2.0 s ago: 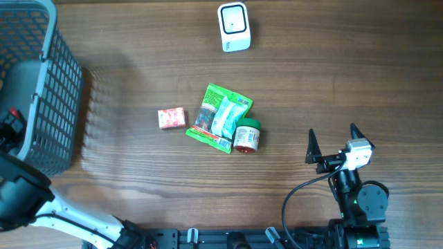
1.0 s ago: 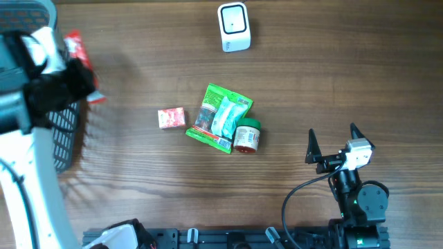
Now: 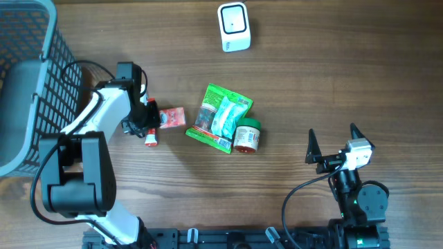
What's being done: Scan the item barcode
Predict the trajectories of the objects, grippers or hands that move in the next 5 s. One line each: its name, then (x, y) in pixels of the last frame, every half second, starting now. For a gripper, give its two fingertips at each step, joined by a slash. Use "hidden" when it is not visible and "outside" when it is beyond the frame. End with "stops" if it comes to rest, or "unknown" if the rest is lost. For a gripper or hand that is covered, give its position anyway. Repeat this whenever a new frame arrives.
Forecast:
red stick sachet: (151, 122) (151, 122) (151, 122) (151, 122) (151, 122) (152, 122) (156, 120) (167, 113) (171, 111) stops
small pink tissue pack: (172, 118) (175, 116) (176, 117) (175, 121) (175, 121) (175, 121) (175, 121) (181, 117) stops
robot's left gripper: (145, 129)/(159, 125) (147, 108)/(163, 104) (186, 101)/(189, 100) (191, 124)/(192, 124) (170, 110)/(171, 110) (137, 121)/(139, 120) (143, 131)/(145, 130) (161, 120)/(164, 119) (157, 111)/(161, 110) (151, 102)/(181, 95) (152, 102)/(181, 95)

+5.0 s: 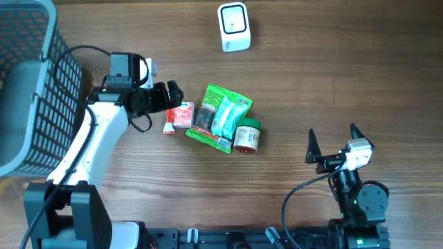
robot's right gripper: (310, 131)/(348, 125) (310, 131)/(348, 125) (309, 132)/(346, 124) (307, 134)/(343, 128) (328, 114)/(370, 111) (325, 58)/(370, 59) (297, 78)/(328, 85) (255, 106)/(281, 111) (240, 127)/(264, 133) (240, 128)/(265, 134) (234, 135)/(259, 140)

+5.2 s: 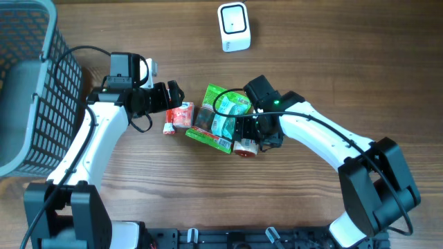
jar with green lid: (246, 140) (250, 141) (258, 137) (267, 133) stops
robot's right gripper: (235, 137)/(261, 142) (240, 139)/(261, 141) (247, 135)/(268, 134) (254, 135)/(286, 129) (273, 92)/(307, 96) (262, 114)/(293, 119) (257, 114)/(287, 118) (249, 119)/(278, 121) (250, 121)/(278, 123) (255, 124)/(277, 124) (256, 123)/(276, 122)

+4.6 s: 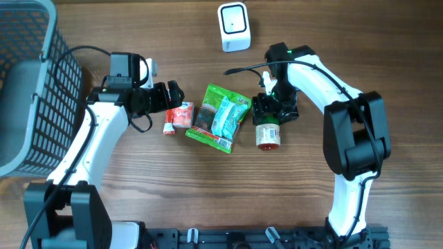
jar with green lid: (268, 132) (269, 133) (269, 128) (273, 108) (278, 93) (279, 97) stops
robot's right gripper: (254, 123)/(277, 123) (256, 124)/(276, 123) (258, 117)/(278, 116) (266, 98)/(287, 97) (269, 80)/(291, 80) (270, 88)/(291, 87) (269, 92)/(296, 92) (266, 87)/(300, 84) (262, 96)/(294, 94) (261, 103)/(291, 101) (262, 100)/(291, 98)

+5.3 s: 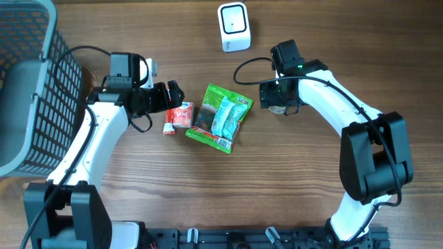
jar with green lid: (280, 100) (280, 101) (280, 101) (280, 101) (280, 102) (280, 103) (279, 86) (279, 57) (262, 32) (236, 14) (234, 14)
robot's right gripper: (265, 101)/(293, 99) (266, 101)/(291, 100) (266, 106)/(291, 105) (267, 105)/(290, 104) (265, 100)/(290, 98) (267, 99)/(288, 98) (273, 86)/(297, 84) (275, 53)/(302, 49) (234, 28)/(259, 21) (215, 2)/outside outside

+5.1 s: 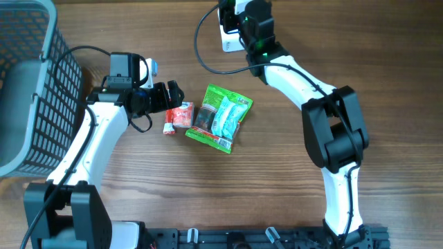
jar with green lid: (234, 14) (237, 12) (274, 31) (311, 50) (345, 73) (360, 99) (361, 103) stops
robot's right gripper: outside outside outside (260, 2)/outside (338, 73)/(363, 75) (351, 95)/(374, 101) (351, 97)/(373, 103) (346, 97)/(378, 105) (339, 54)/(370, 63) (249, 86)/(276, 89) (222, 116)/(242, 119)

